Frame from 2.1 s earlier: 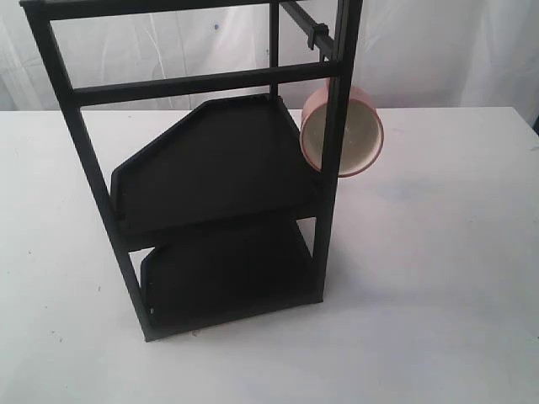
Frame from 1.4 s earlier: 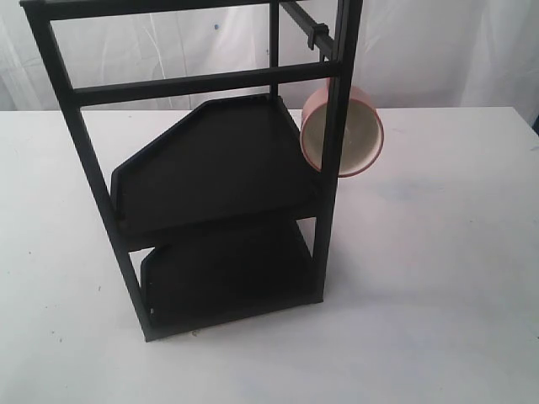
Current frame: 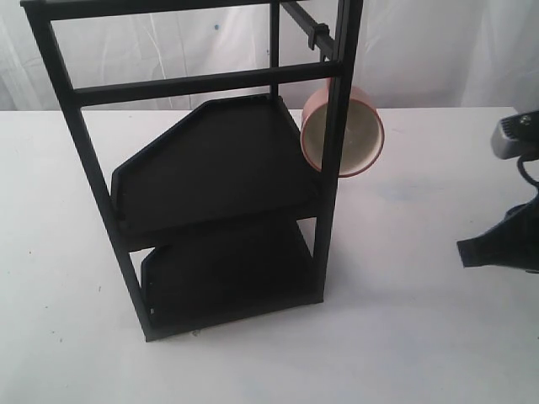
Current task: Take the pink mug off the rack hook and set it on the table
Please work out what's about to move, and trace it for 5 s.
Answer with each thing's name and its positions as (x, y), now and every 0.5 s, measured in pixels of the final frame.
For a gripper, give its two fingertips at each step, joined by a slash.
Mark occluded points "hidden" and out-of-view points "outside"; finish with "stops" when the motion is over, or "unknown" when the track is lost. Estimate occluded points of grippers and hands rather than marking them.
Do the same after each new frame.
robot's right gripper: (496, 244)/(496, 244) (431, 223)/(432, 223) (418, 230)/(418, 229) (415, 179)/(446, 169) (402, 107)/(443, 96) (354, 114)/(391, 93) (348, 135)/(382, 111) (344, 137)/(376, 113) (359, 115)/(397, 99) (368, 125)/(407, 114) (366, 129)/(403, 119)

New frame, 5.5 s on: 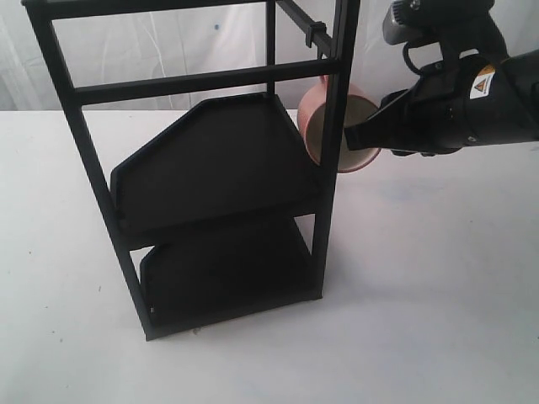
pink mug: (338, 125) (338, 125) (339, 120) (338, 123) (368, 113) (404, 105) (428, 136) (403, 201) (397, 225) (385, 233) (370, 238)
robot's right gripper: (369, 128)/(393, 122) (370, 128)/(392, 122) (379, 125)/(384, 124) (381, 124)/(385, 124) (416, 100)/(419, 99) (469, 87)/(473, 86) (478, 148)/(481, 146) (457, 198)/(460, 196) (432, 189)/(435, 187) (419, 209)/(422, 207) (413, 234)/(416, 233)

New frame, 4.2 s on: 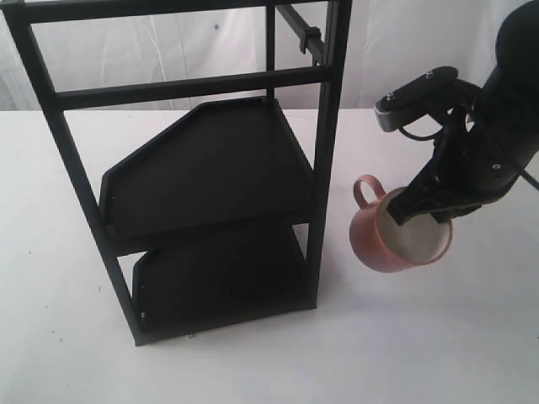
pink mug: (398, 231) (377, 234) (367, 241) (379, 245) (372, 249) (361, 252) (360, 250) (359, 247) stops
robot's right gripper: (439, 212)/(442, 211) (409, 209)/(412, 208) (410, 236)/(412, 234) (410, 233)/(413, 232) (398, 235)/(400, 234) (396, 236)/(399, 235) (396, 235)/(399, 234) (389, 236)/(402, 229) (387, 236)/(403, 229) (382, 220)/(405, 211) (395, 165)/(415, 159)

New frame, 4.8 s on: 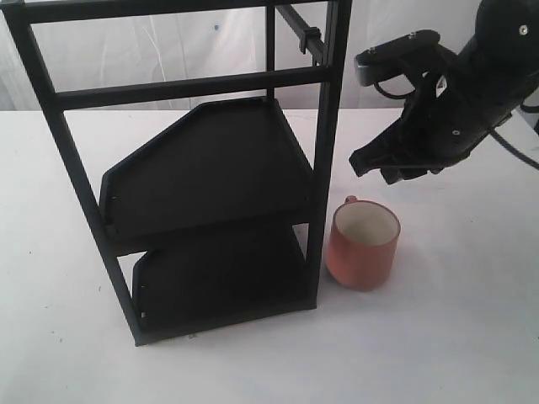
robot's right gripper: (387, 176)/(411, 168) (438, 158)/(441, 158) outside outside outside outside outside outside outside stops

